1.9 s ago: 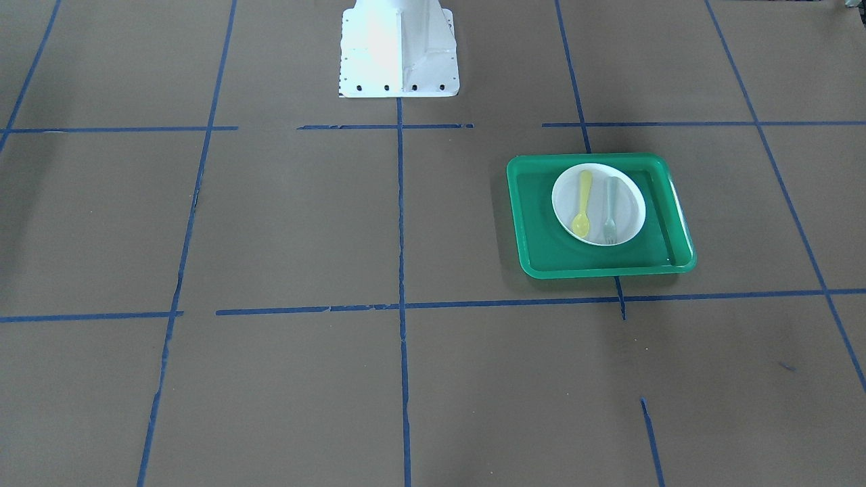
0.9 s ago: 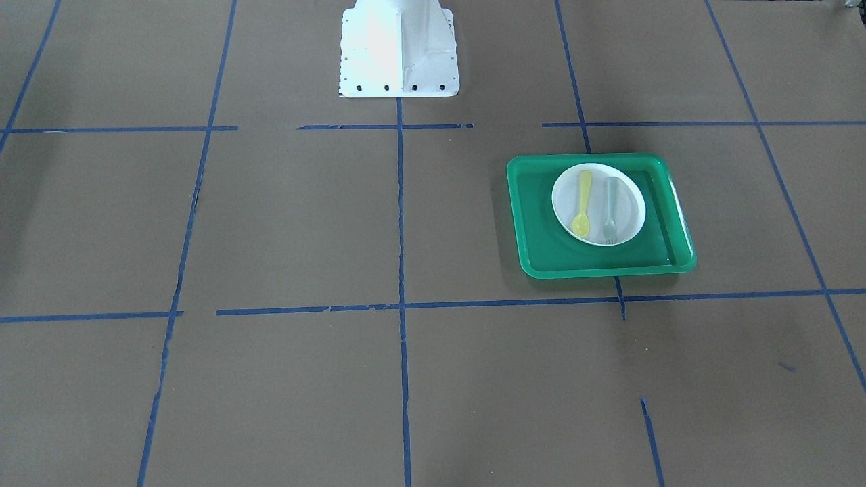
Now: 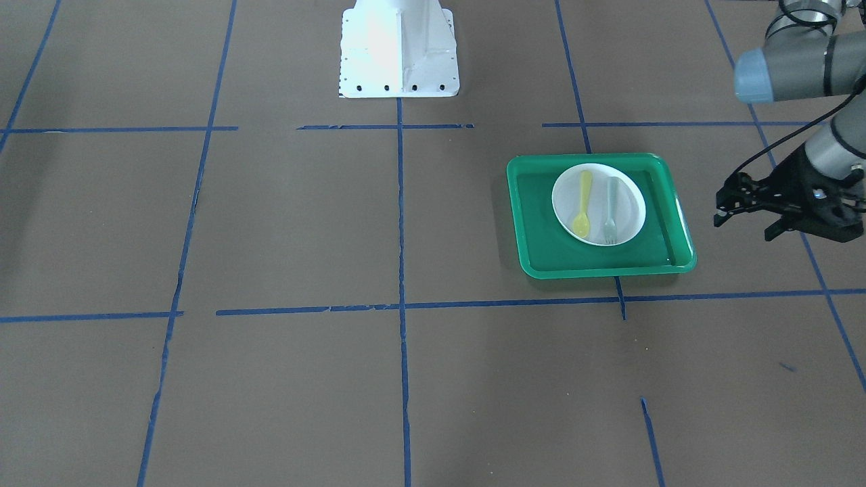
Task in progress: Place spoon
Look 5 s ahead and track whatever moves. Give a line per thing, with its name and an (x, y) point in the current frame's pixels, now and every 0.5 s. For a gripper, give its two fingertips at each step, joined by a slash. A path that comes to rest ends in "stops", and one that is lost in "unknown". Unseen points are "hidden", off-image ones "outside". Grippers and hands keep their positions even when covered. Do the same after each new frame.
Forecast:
yellow plastic spoon: (583, 207) (583, 207) (583, 207) (583, 207) (583, 207) (583, 207) (576, 208) (562, 210) (548, 212) (543, 217) (543, 221)
robot's left gripper: (769, 241)/(719, 226) (644, 235)/(603, 222) (605, 220)/(568, 209) (597, 216)/(563, 205) (593, 215)/(563, 206) (589, 213)/(567, 207) (584, 209)/(577, 207) (573, 191)/(566, 190) (544, 206)/(537, 205) (541, 220)/(534, 220) (545, 221)/(529, 221)

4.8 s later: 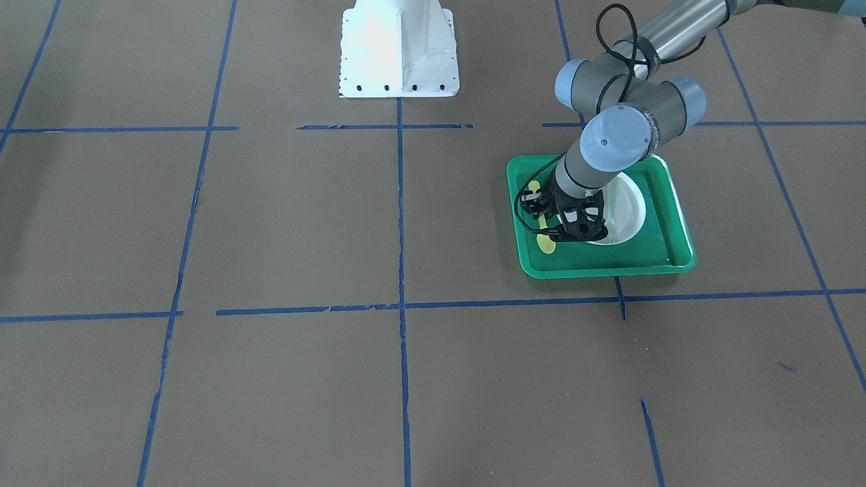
robot's left gripper: (541, 221)/(533, 222) (551, 222)/(524, 222) (601, 235)/(572, 236) (750, 229)/(719, 228) outside/(865, 195) outside outside outside outside stops

